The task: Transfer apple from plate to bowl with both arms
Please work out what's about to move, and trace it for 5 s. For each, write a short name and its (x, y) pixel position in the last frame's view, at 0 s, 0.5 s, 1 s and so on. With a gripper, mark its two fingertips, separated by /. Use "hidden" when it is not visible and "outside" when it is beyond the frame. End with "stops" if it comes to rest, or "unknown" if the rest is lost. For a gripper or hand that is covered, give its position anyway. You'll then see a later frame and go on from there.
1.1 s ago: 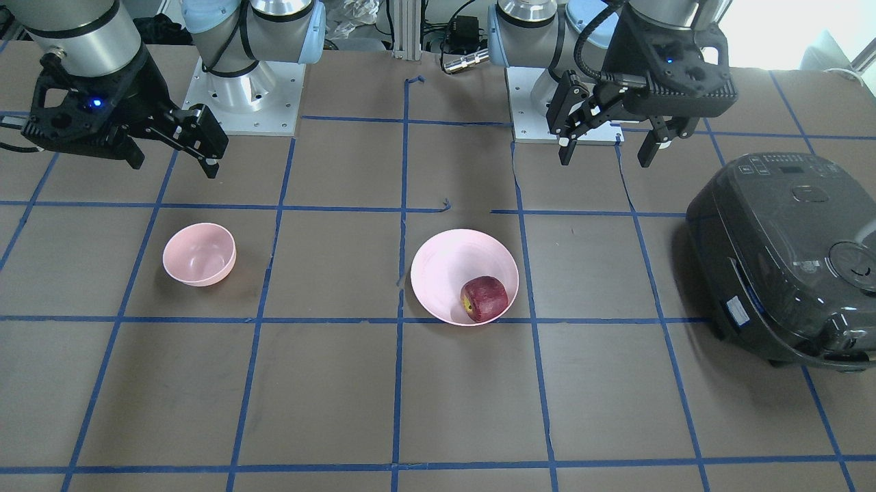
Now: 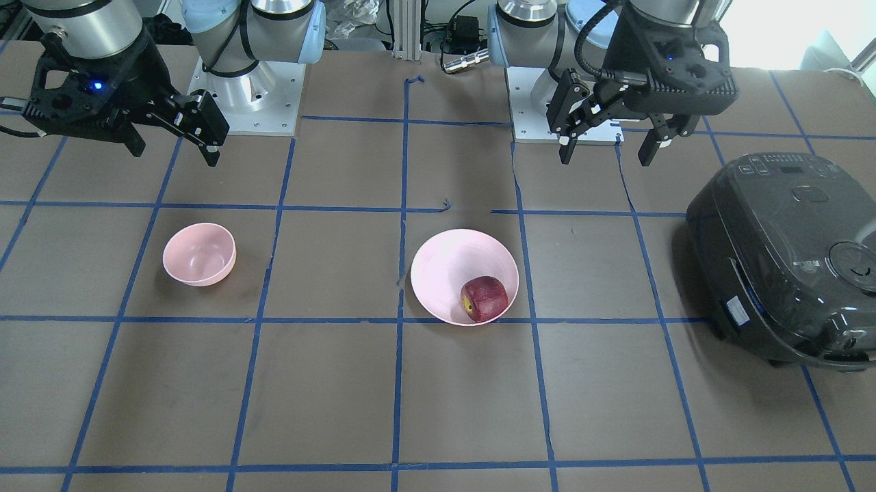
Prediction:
robot's left gripper: (640, 162)/(568, 160) (639, 162)/(567, 161) (640, 161)/(568, 160) (640, 161)/(568, 159) (641, 161)/(569, 159) (637, 163)/(565, 161) (605, 194)/(539, 191) (563, 235)/(508, 240) (529, 251)/(483, 268) (511, 276)/(467, 292) (506, 284)/(465, 300)
robot's right gripper: (213, 161)/(145, 152) (213, 161)/(145, 152) (213, 162)/(145, 153) (213, 162)/(145, 153) (213, 163)/(145, 154) (214, 168)/(146, 159) (207, 191)/(141, 183) (160, 234)/(103, 227) (194, 257)/(146, 253) (203, 260)/(167, 257) (185, 261)/(181, 261)

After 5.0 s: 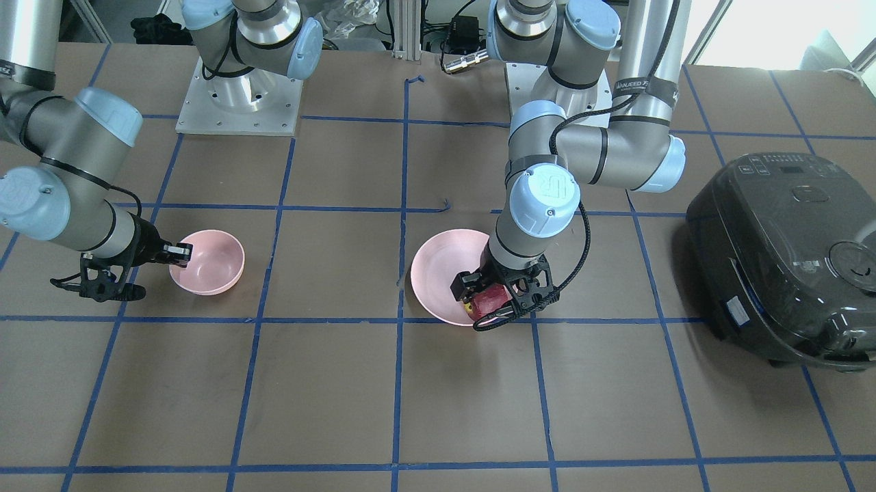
red apple: (486, 299) (472, 295) (459, 292) (427, 277) (387, 257) (350, 242) (348, 251) stops
small pink bowl: (208, 262) (261, 256) (313, 249) (343, 251) stops
robot's left gripper: (506, 284)/(465, 300) (500, 291)/(468, 303) (494, 292)/(459, 302) (446, 264)/(409, 275) (395, 237)/(362, 253) (361, 229)/(330, 247) (357, 237)/(328, 256) (368, 235)/(327, 258) (421, 220)/(367, 234) (515, 168)/(450, 166) (574, 174)/(504, 171)
robot's right gripper: (185, 261)/(181, 261) (208, 261)/(205, 261) (294, 252)/(292, 252) (319, 250)/(316, 250) (322, 254)/(293, 256) (245, 260)/(194, 256) (212, 250)/(155, 244) (190, 225)/(127, 217) (193, 183)/(120, 178) (226, 167)/(152, 166) (226, 168)/(151, 168)

